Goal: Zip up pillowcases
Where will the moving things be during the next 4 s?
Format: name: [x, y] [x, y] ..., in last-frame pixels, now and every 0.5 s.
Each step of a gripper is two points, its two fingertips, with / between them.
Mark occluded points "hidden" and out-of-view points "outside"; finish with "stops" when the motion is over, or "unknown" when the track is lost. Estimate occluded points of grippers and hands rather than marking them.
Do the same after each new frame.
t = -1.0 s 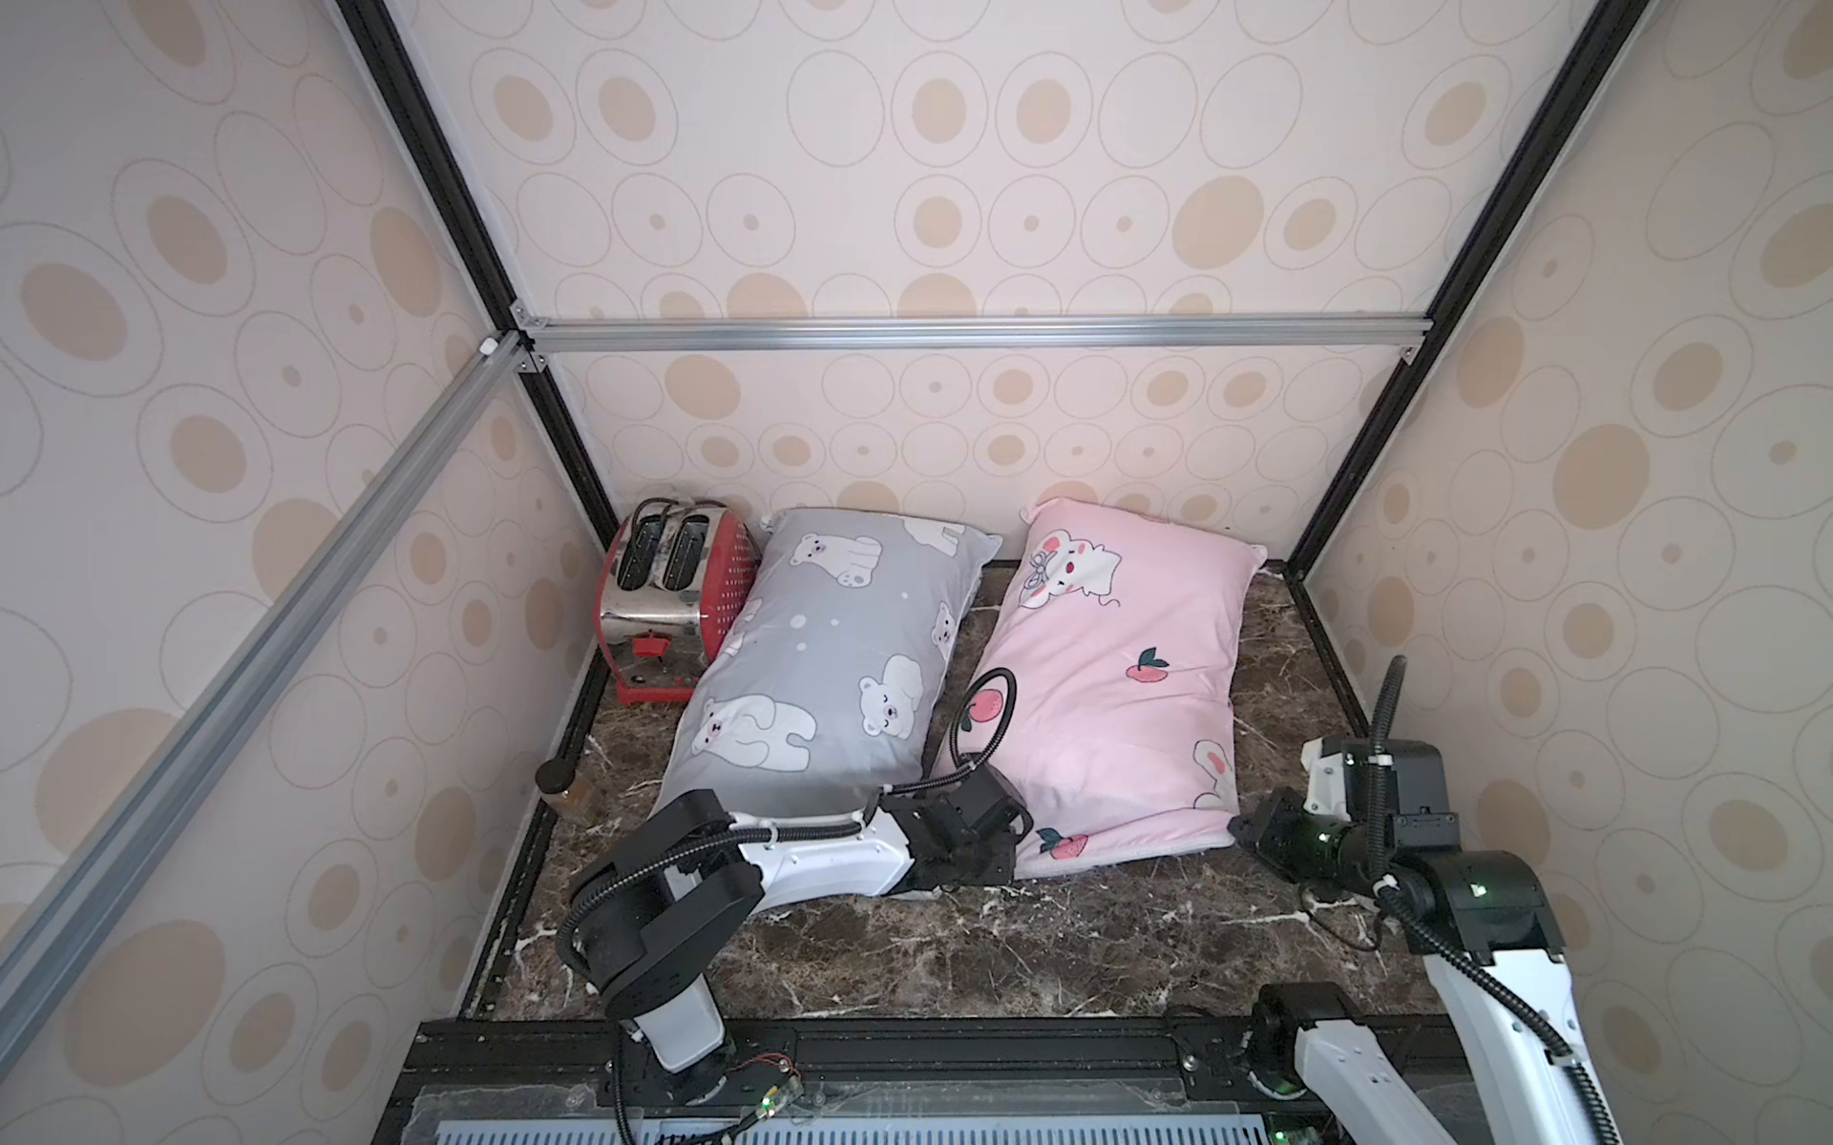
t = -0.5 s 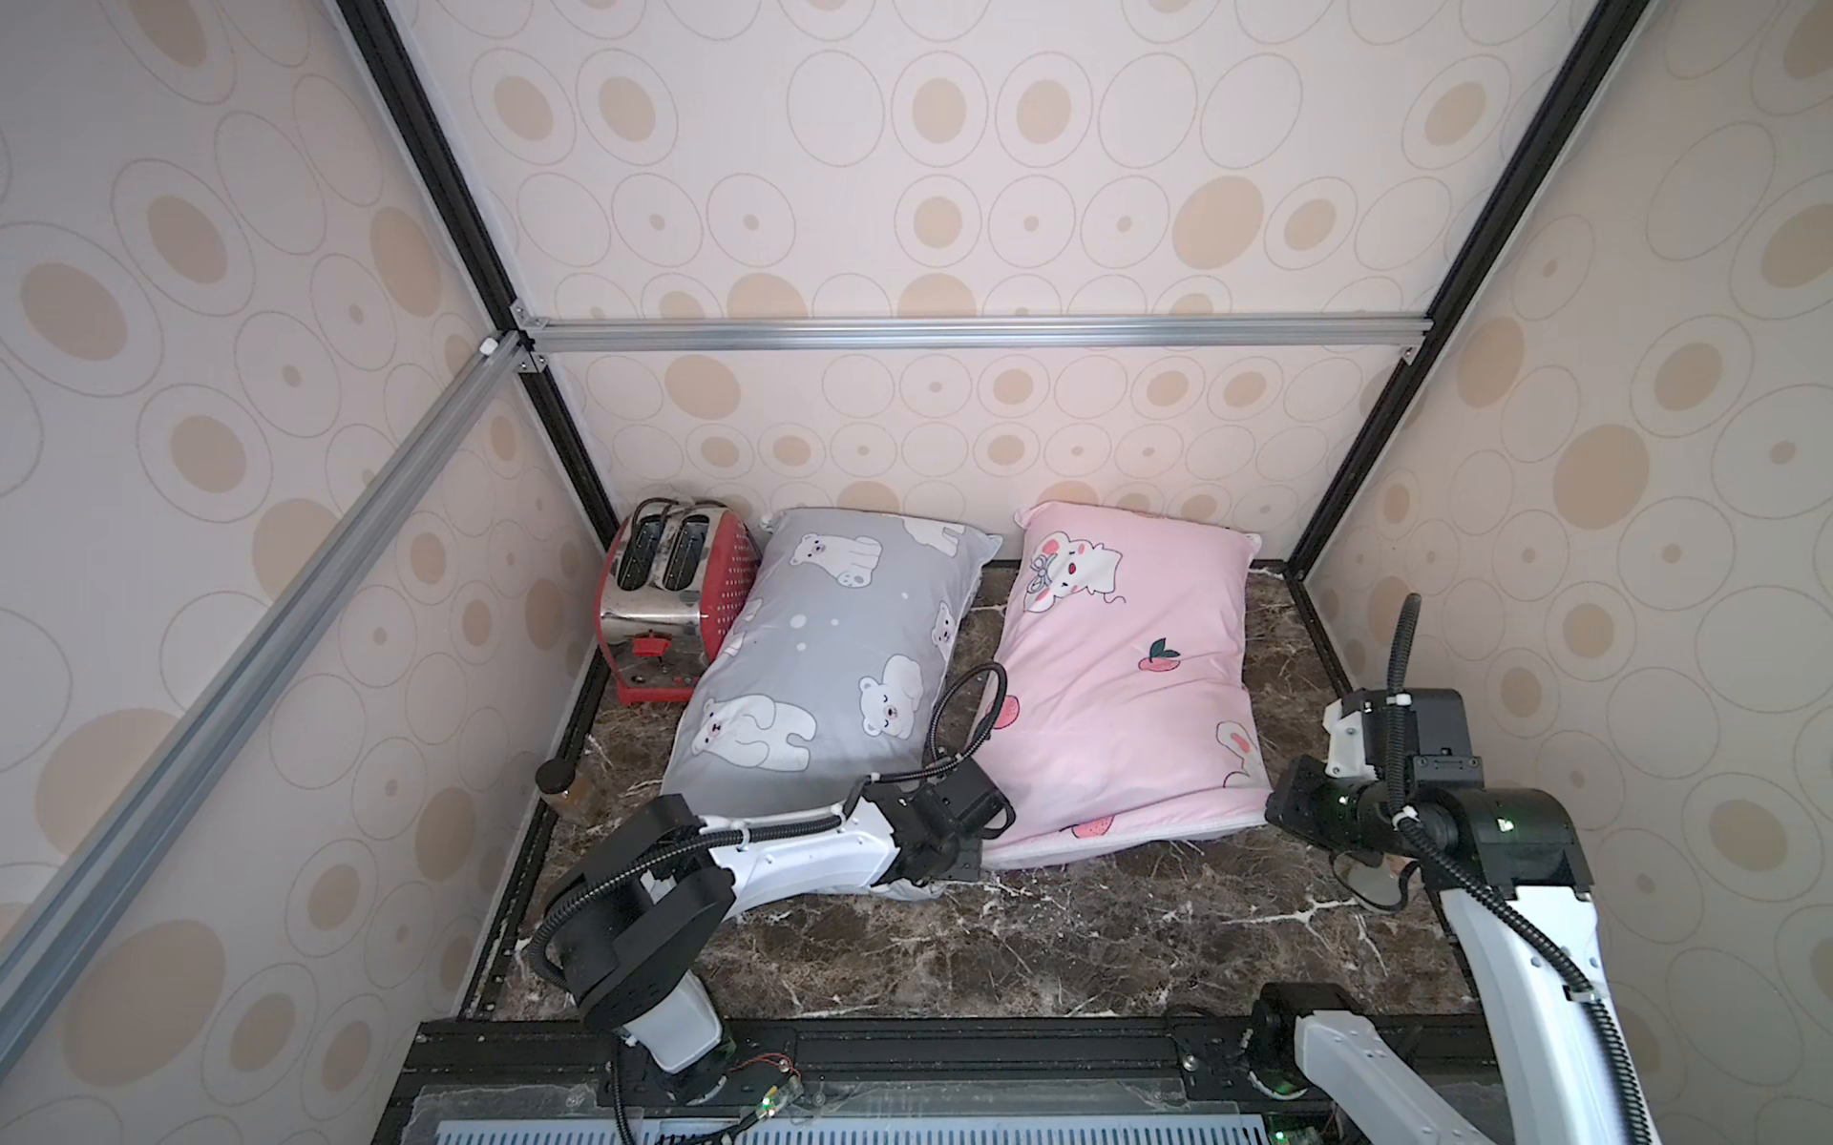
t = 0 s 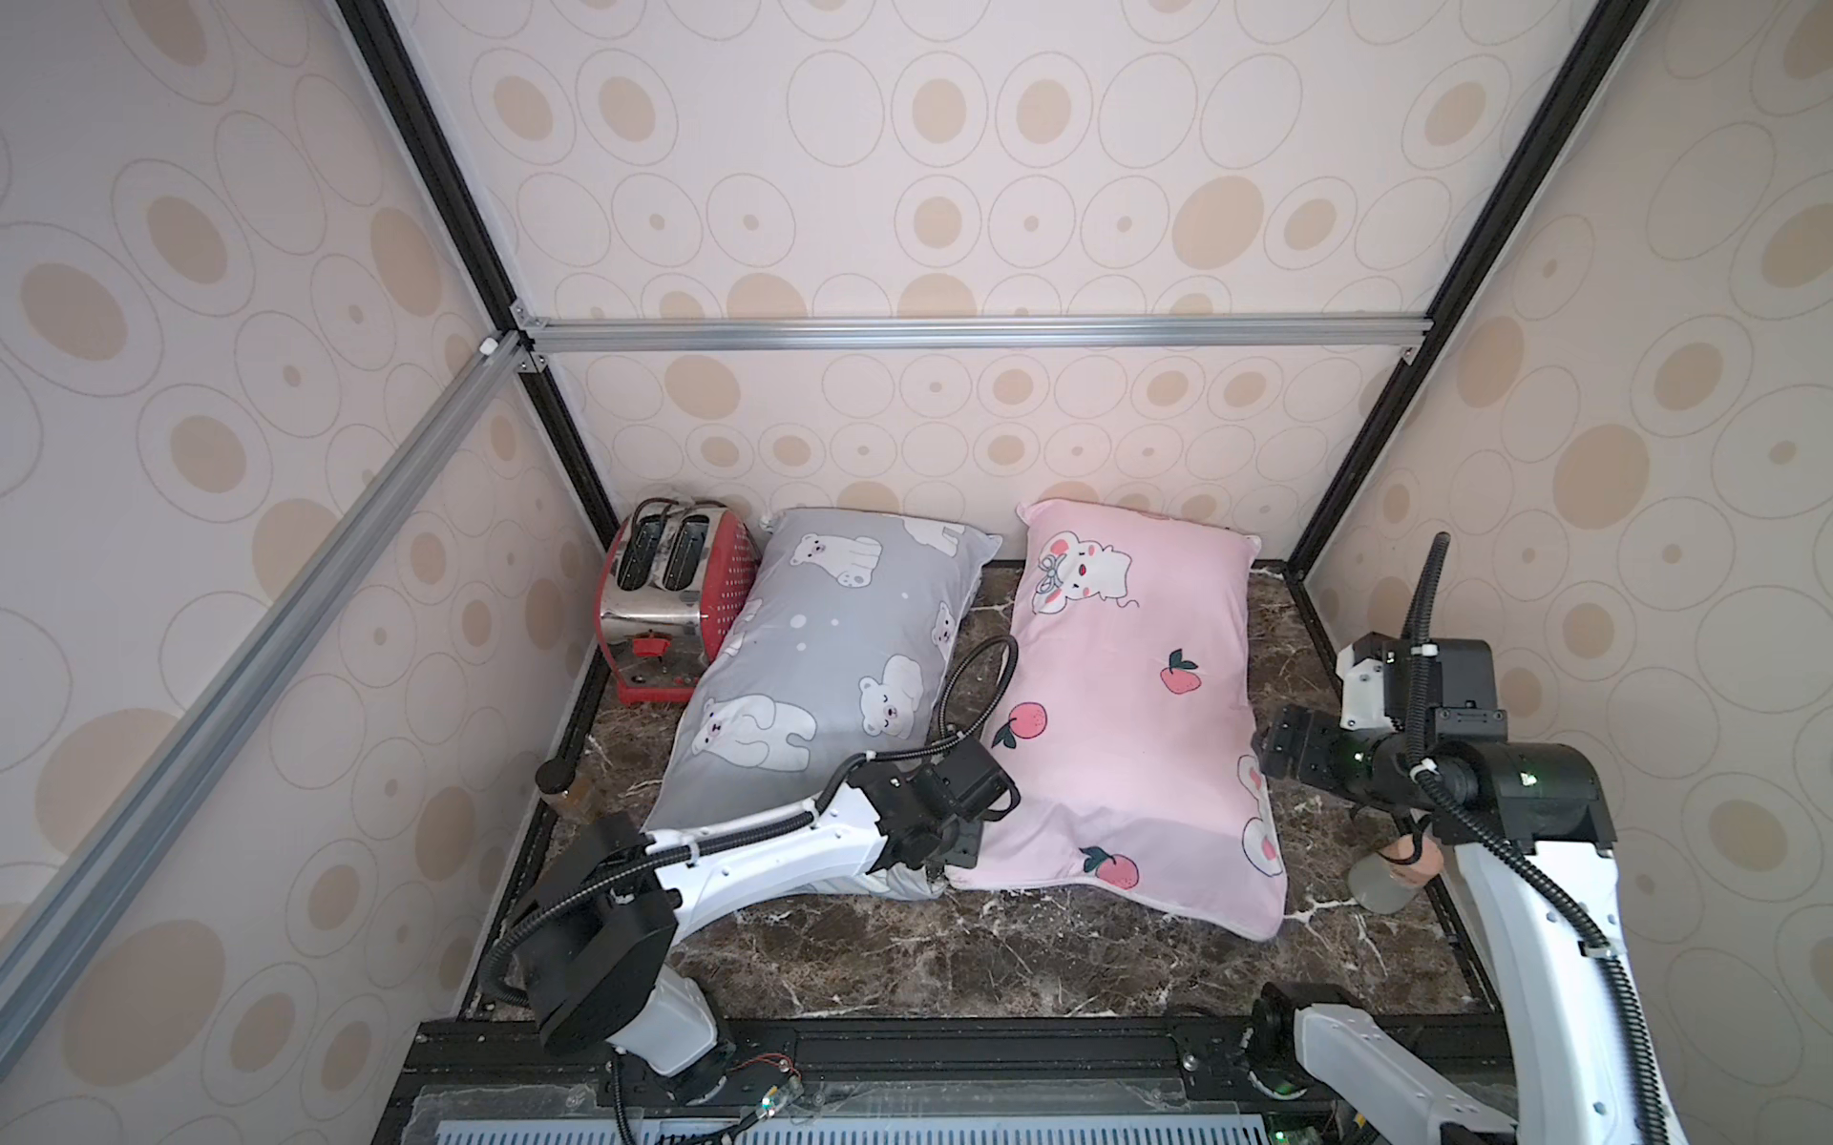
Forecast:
left gripper: [954, 879]/[942, 867] [773, 756]/[722, 736] [710, 755]/[664, 754] [726, 725]/[675, 728] [753, 703]/[716, 696] stops
right gripper: [1257, 764]/[1260, 733] [1171, 801]/[1171, 764] [1156, 779]/[1156, 739] [1152, 756]/[1152, 713] [1154, 747]/[1154, 701] stops

